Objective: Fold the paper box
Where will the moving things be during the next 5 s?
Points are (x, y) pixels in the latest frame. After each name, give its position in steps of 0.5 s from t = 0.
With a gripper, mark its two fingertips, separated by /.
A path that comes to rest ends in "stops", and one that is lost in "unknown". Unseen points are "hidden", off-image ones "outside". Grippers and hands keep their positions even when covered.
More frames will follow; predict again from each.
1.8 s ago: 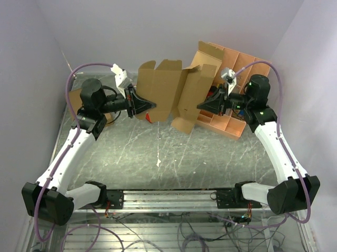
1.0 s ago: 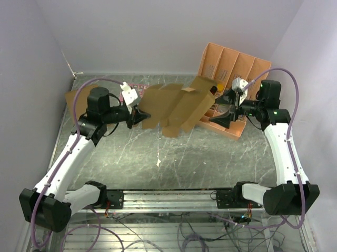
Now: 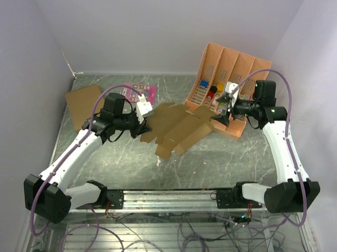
brown cardboard box blank: (176, 128) (178, 123) (180, 129) (182, 137) (184, 139) (187, 140) (183, 137) (179, 134) stops
robot's left gripper: (152, 130)/(152, 130) (154, 125)/(154, 125) (164, 128)/(164, 128) (171, 133)/(171, 133) (176, 138)/(176, 138) (179, 145)/(179, 145) (172, 140)/(172, 140) stops
robot's right gripper: (211, 116)/(216, 101) (213, 107)/(213, 106) (208, 125)/(209, 124) (210, 130)/(210, 129) (214, 140)/(214, 139) (214, 144)/(215, 143) (202, 139)/(202, 138) (200, 135)/(201, 134) (216, 133)/(218, 124) (210, 115)/(210, 114) (200, 127)/(201, 122)

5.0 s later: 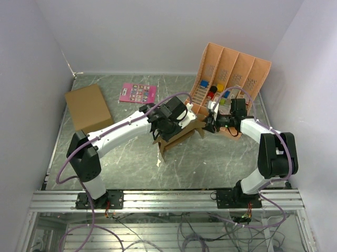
brown cardboard box blank: (179, 133) (178, 132) (176, 131) (173, 132) (171, 132) (170, 132) (170, 132) (169, 132) (168, 132) (168, 133) (173, 137)
robot's left gripper: (169, 139)/(169, 139) (169, 140)/(169, 140) (167, 140)/(167, 140) (162, 141)/(162, 141) (162, 139)/(162, 139) (162, 139)/(162, 139) (162, 139)/(162, 139) (161, 140)/(161, 140) (160, 140)/(160, 140) (155, 131)/(160, 136) (153, 131)/(162, 136)
robot's right gripper: (200, 127)/(201, 122) (197, 132)/(199, 126) (194, 127)/(195, 122) (189, 128)/(191, 123) (190, 131)/(192, 125) (187, 129)/(189, 122) (184, 131)/(186, 125) (183, 128)/(184, 125) (182, 129)/(183, 126) (181, 118)/(182, 116) (190, 127)/(190, 126)

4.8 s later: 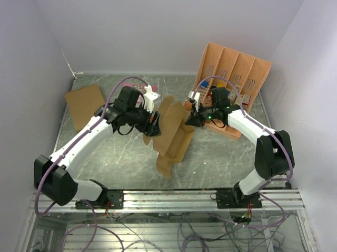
brown cardboard box blank: (171, 134) (176, 141) (181, 147) (183, 152) (182, 152) (182, 152) (182, 153) (182, 153) (181, 152) stops
robot's left gripper: (152, 128)/(161, 134) (152, 134)/(161, 137) (141, 128)/(154, 130) (147, 136)/(157, 136) (160, 141)/(167, 142) (165, 141)/(165, 141) stops
robot's right gripper: (185, 124)/(185, 122) (194, 133)/(195, 132) (198, 137)/(199, 136) (200, 140)/(200, 139) (199, 140)/(200, 139) (199, 143)/(200, 141) (201, 147)/(202, 144) (201, 146)/(203, 142) (199, 146)/(201, 143) (198, 145)/(201, 140) (197, 141)/(198, 139)

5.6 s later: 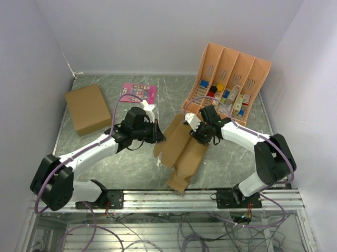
brown cardboard box blank: (181, 150) (181, 148) (181, 142) (176, 133) (175, 136) (174, 141) (171, 141) (173, 138) (177, 132) stops
robot's left gripper: (165, 139)/(165, 139) (166, 138)/(166, 138) (168, 131)/(168, 131) (166, 119)/(166, 119) (164, 126)/(164, 126) (169, 128)/(169, 128) (173, 134)/(173, 134) (168, 125)/(168, 125) (169, 120)/(169, 120) stops
robot's right gripper: (199, 142)/(202, 137) (201, 140)/(201, 140) (199, 143)/(204, 134) (211, 129)/(214, 124) (202, 140)/(202, 140) (198, 140)/(199, 140) (194, 134)/(195, 134) (210, 125)/(211, 125) (200, 124)/(207, 114) (197, 128)/(203, 121) (195, 124)/(198, 122)

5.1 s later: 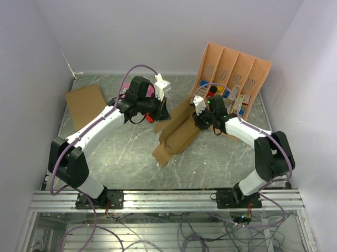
brown cardboard box blank: (177, 130) (179, 127) (185, 115) (191, 103) (191, 101) stops
robot's left gripper: (171, 119)/(171, 119) (169, 118)/(169, 118) (143, 111)/(155, 117) (142, 124)/(147, 126) (154, 114)/(154, 114) (164, 120)/(165, 120) (162, 109)/(163, 109) (173, 109)/(173, 109) (173, 104)/(173, 104) (163, 115)/(165, 116) (165, 132)/(166, 132)
robot's right gripper: (195, 125)/(198, 122) (195, 124)/(196, 124) (199, 118)/(200, 118) (207, 100)/(207, 99) (209, 99)/(210, 99) (208, 100)/(208, 100) (207, 102)/(208, 102) (205, 103)/(206, 103) (205, 106)/(206, 106) (210, 105)/(211, 105) (210, 104)/(210, 104)

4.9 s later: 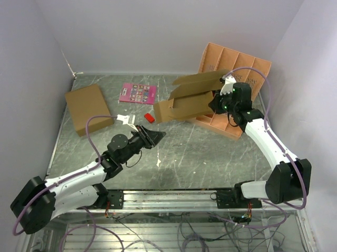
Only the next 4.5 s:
brown cardboard box blank: (191, 98) (191, 98) (191, 97) (192, 96) (193, 95) (195, 95) (195, 95) (197, 95) (198, 96) (200, 97)
robot's left gripper: (163, 132)/(165, 132) (168, 127)/(168, 127) (170, 123)/(170, 123) (171, 123)/(171, 123) (172, 120)/(172, 120) (177, 113)/(177, 113) (183, 115)/(183, 115) (163, 115)/(167, 115) (144, 114)/(148, 114) (168, 114)/(171, 115)

